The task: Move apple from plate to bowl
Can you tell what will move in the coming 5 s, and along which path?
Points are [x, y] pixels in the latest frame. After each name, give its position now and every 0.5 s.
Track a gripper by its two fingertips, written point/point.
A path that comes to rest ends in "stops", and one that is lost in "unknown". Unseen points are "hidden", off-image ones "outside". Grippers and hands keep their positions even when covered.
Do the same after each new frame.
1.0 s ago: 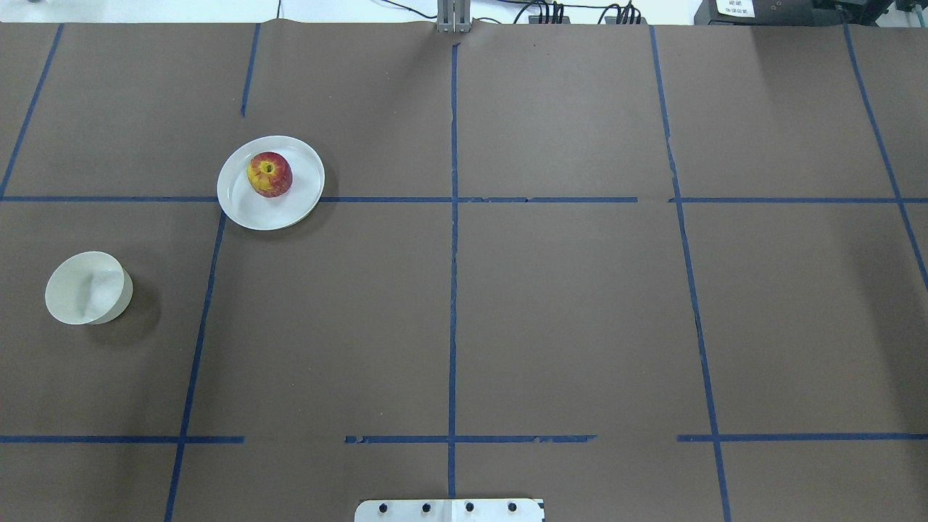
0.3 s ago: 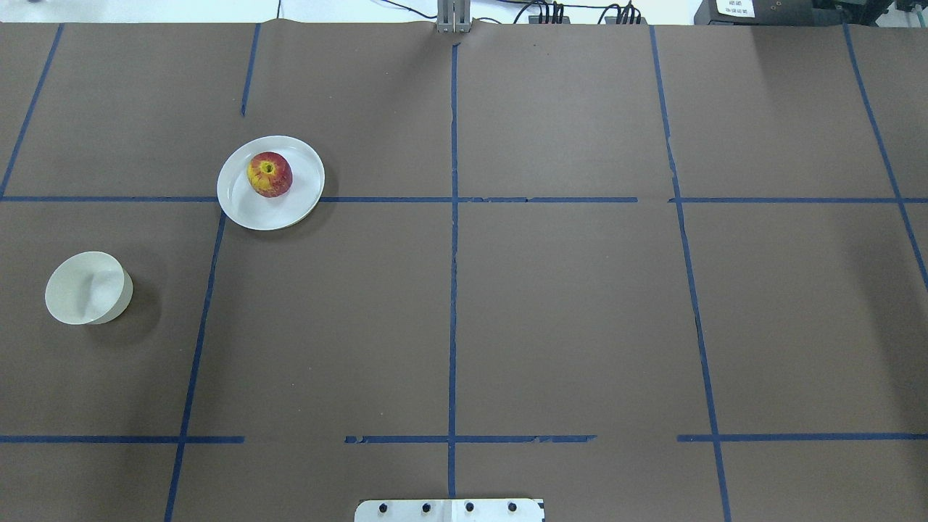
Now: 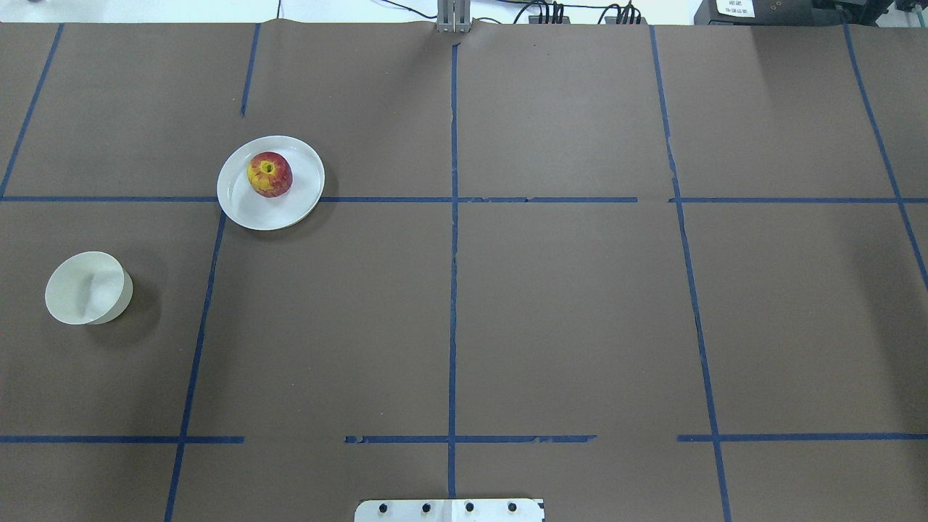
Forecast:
red-yellow apple: [270, 174] [270, 174] [270, 174] [270, 174] [270, 174] [270, 174] [270, 174] [269, 171] [236, 152] [165, 147] [100, 190]
robot's left gripper: outside outside [38, 85]/[102, 89] [179, 129]/[236, 127] [226, 154]/[278, 150] [239, 165]/[290, 161] [247, 179]/[297, 175] [255, 185]/[297, 182] [230, 160]/[268, 155] [135, 145]/[179, 146] [21, 202]/[69, 208]

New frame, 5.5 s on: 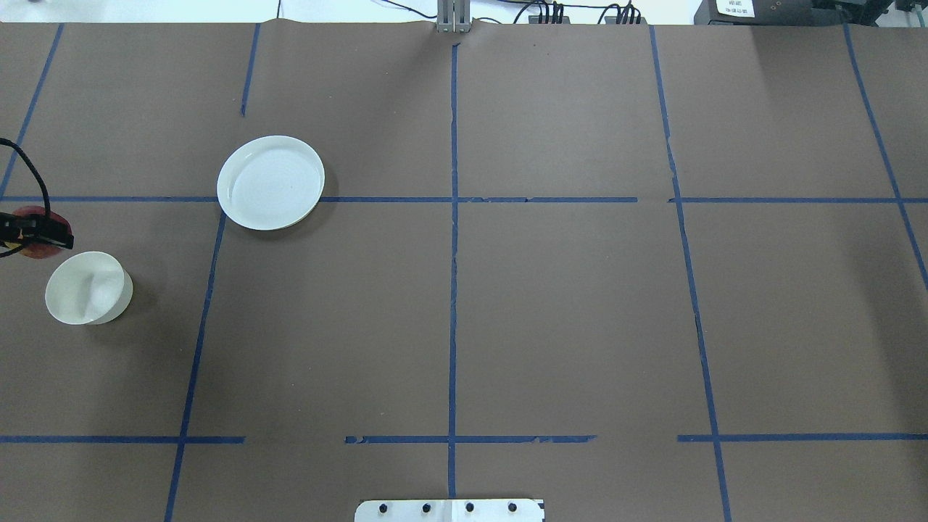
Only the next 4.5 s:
red-yellow apple: [38, 232] [72, 264] [76, 286] [78, 290] [82, 295] stops
robot's left gripper: [24, 243]/[69, 243] [62, 274]/[103, 273] [58, 296]/[99, 296] [60, 300]/[101, 300] [55, 298]/[107, 298] [32, 279]/[86, 283] outside outside outside outside

